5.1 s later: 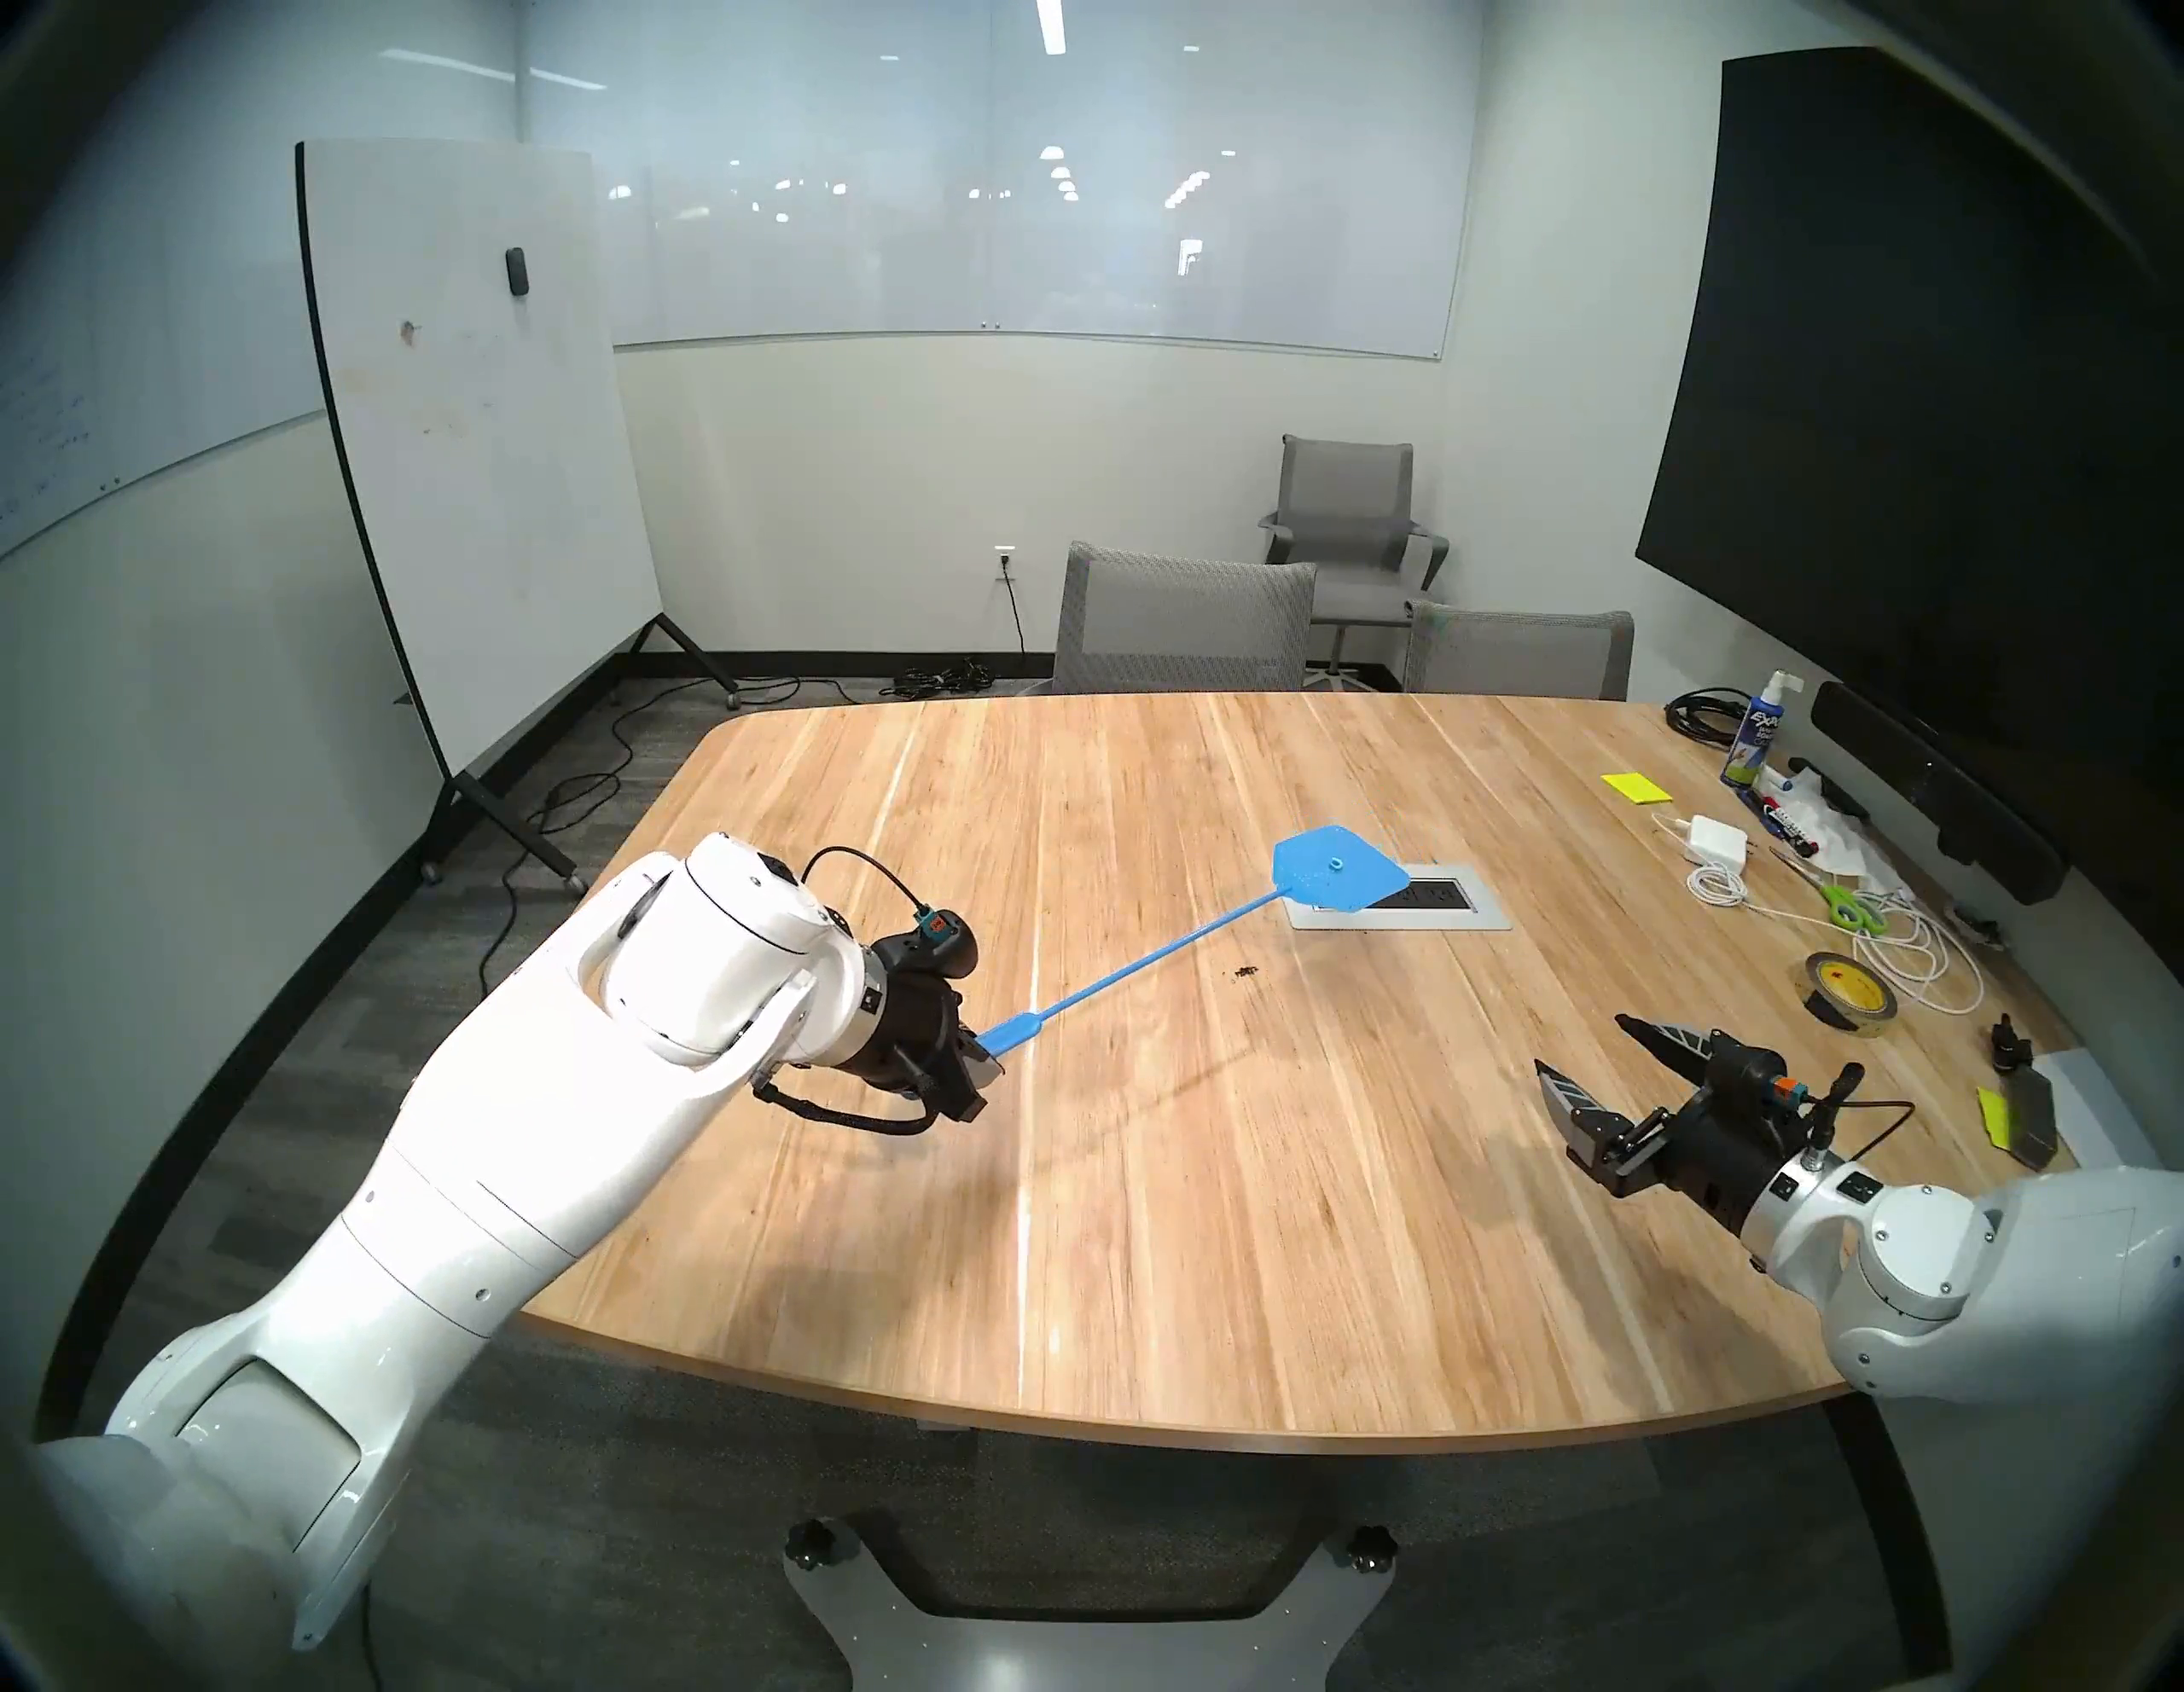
blue fly swatter: (1160, 955) (1133, 972) (1102, 976) (1101, 974) (1092, 991) (1075, 1032) (1058, 1055) (1048, 1063) (1049, 1022) (1051, 980) (1039, 1000)
robot's left gripper: (990, 1061)/(1002, 1074) (955, 1075)/(966, 1089) (917, 1074)/(926, 1088) (911, 1073)/(922, 1087) (899, 1094)/(908, 1108) (887, 1124)/(896, 1137) (866, 1153)/(875, 1166) (850, 1169)/(857, 1182) (862, 1101)/(870, 1115) (855, 1055)/(863, 1068) (811, 1122)/(819, 1134)

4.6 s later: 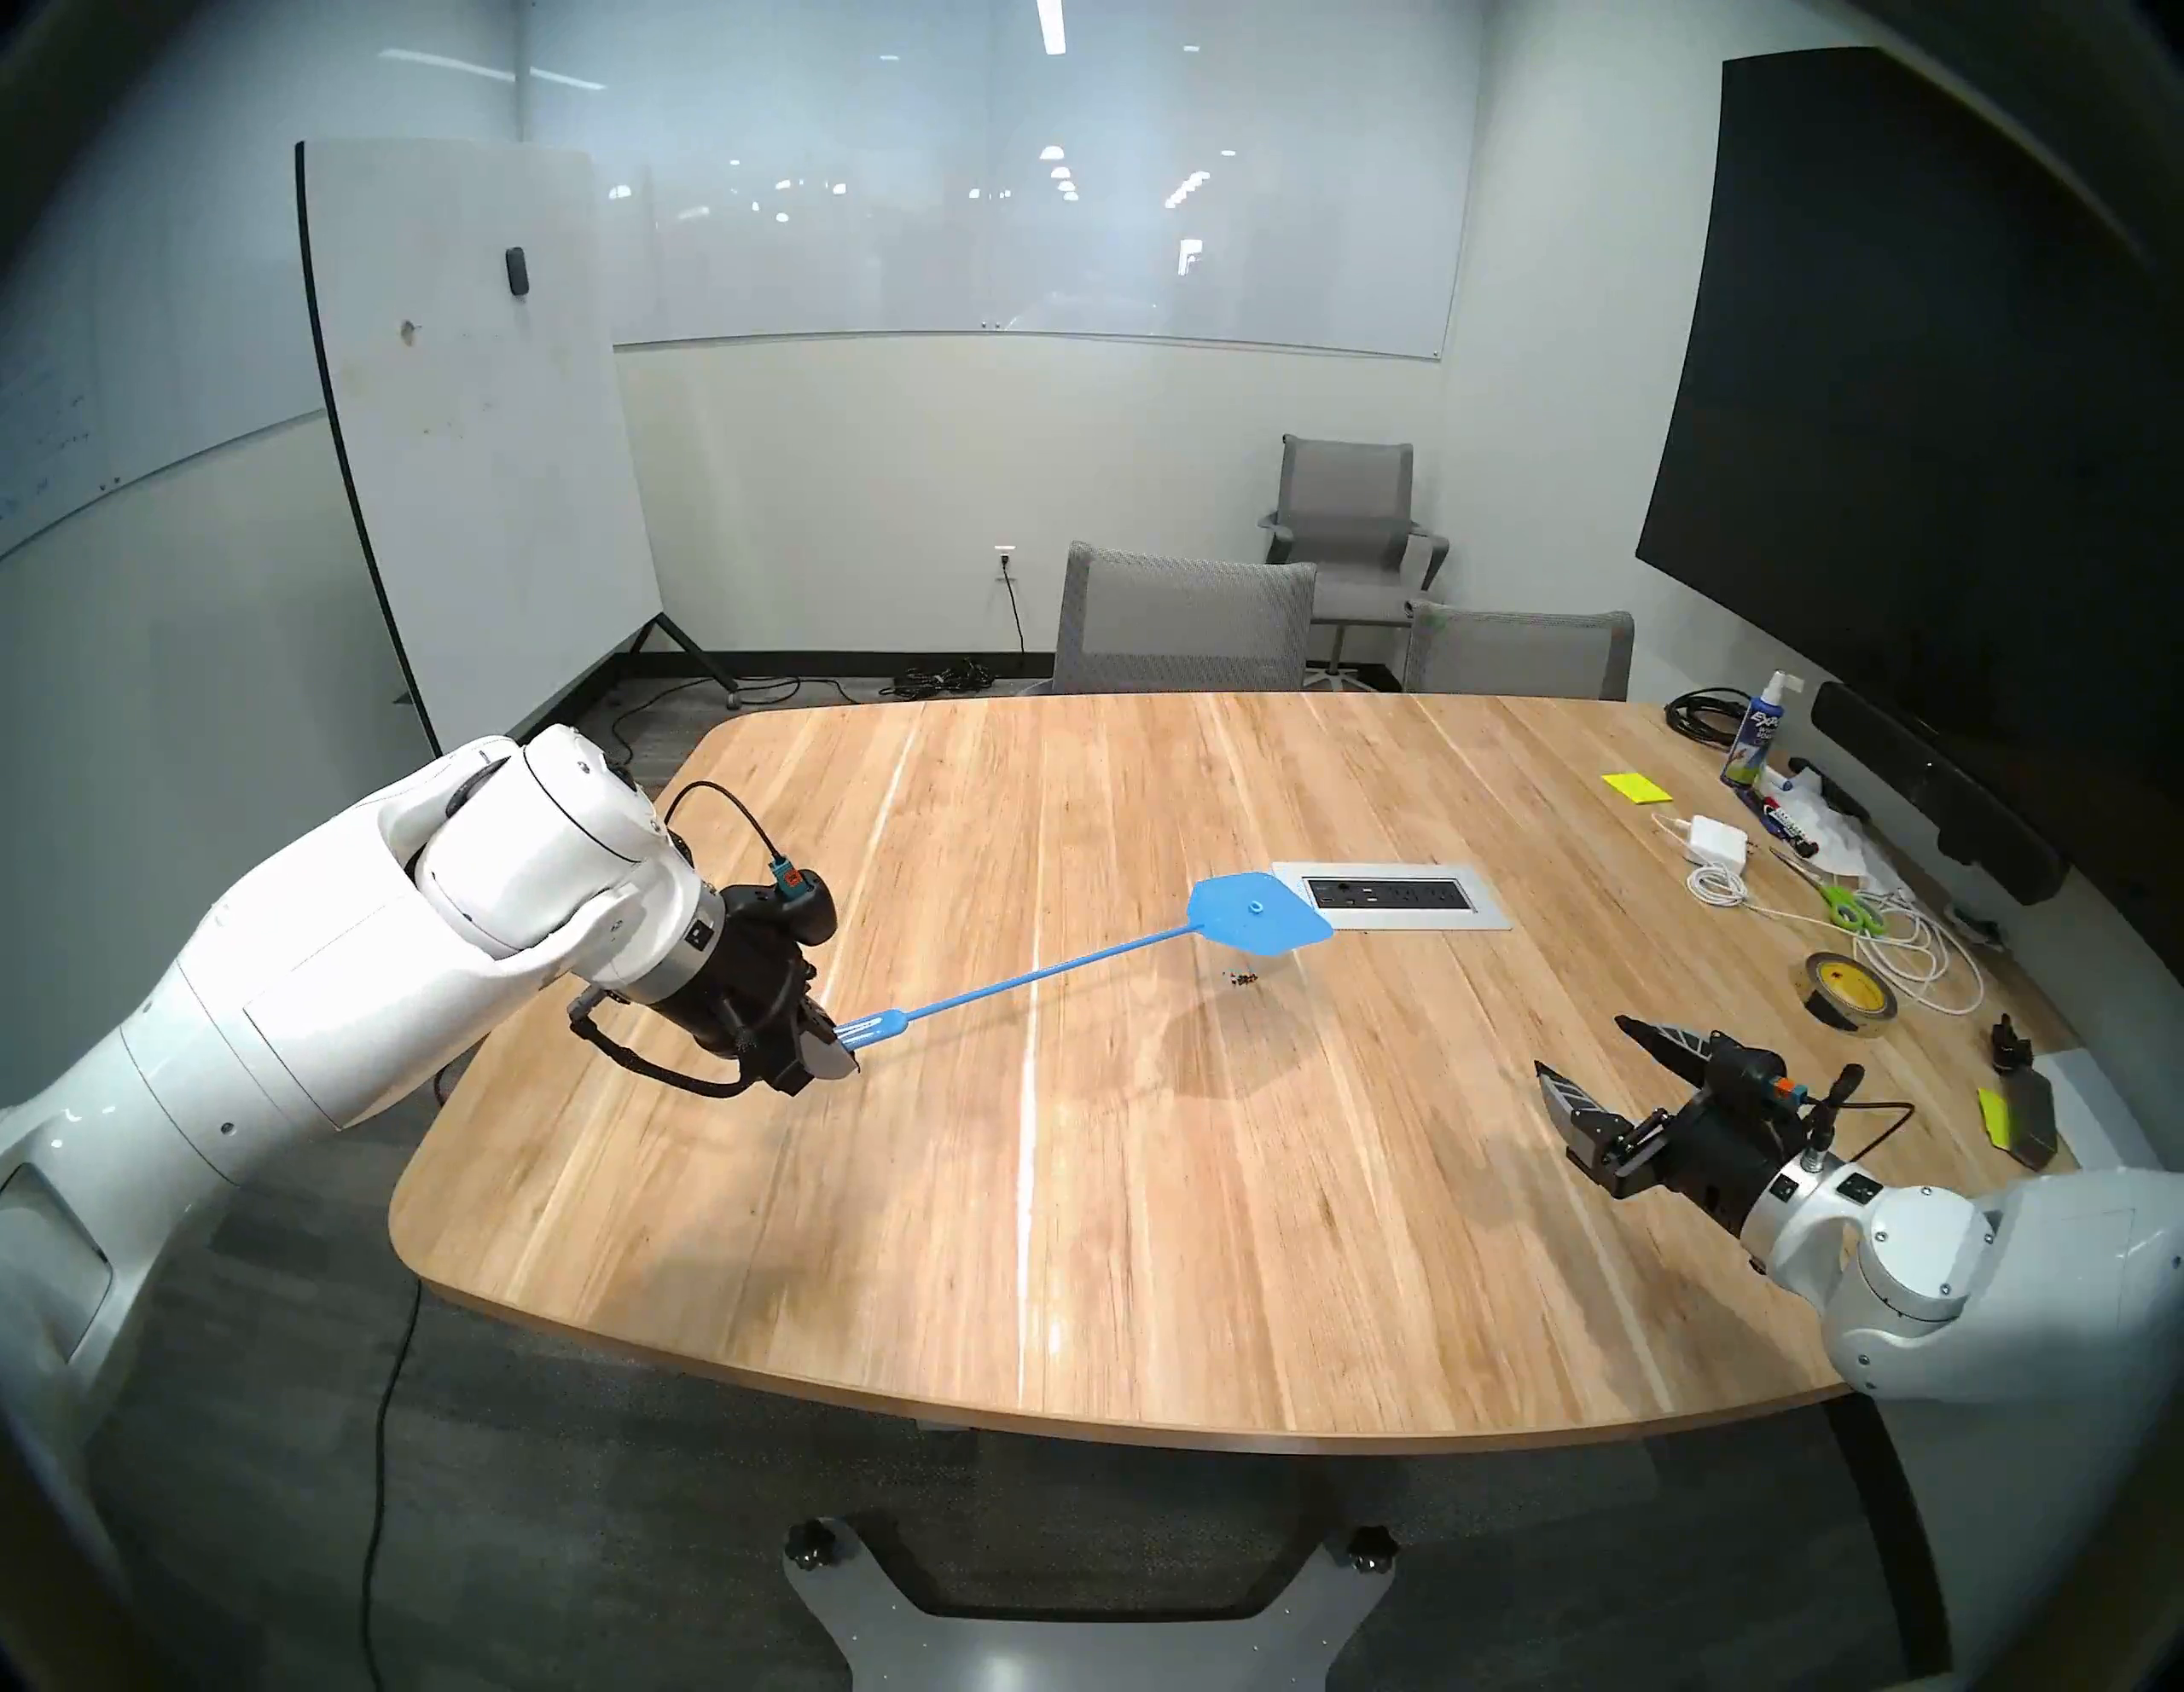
blue fly swatter: (1051, 972) (1035, 1006) (1020, 1040) (1034, 1025) (1068, 976) (1003, 1017) (1000, 1081) (1041, 1044) (1082, 1006) (1076, 1020) (1056, 1047)
robot's left gripper: (849, 1058)/(857, 1071) (802, 1137)/(810, 1149) (790, 1168)/(798, 1181) (861, 1114)/(868, 1127) (851, 1066)/(858, 1079) (807, 1110)/(816, 1121) (798, 1202)/(806, 1214) (821, 1173)/(829, 1185) (864, 1107)/(871, 1120) (867, 1119)/(875, 1132) (854, 1163)/(863, 1175)

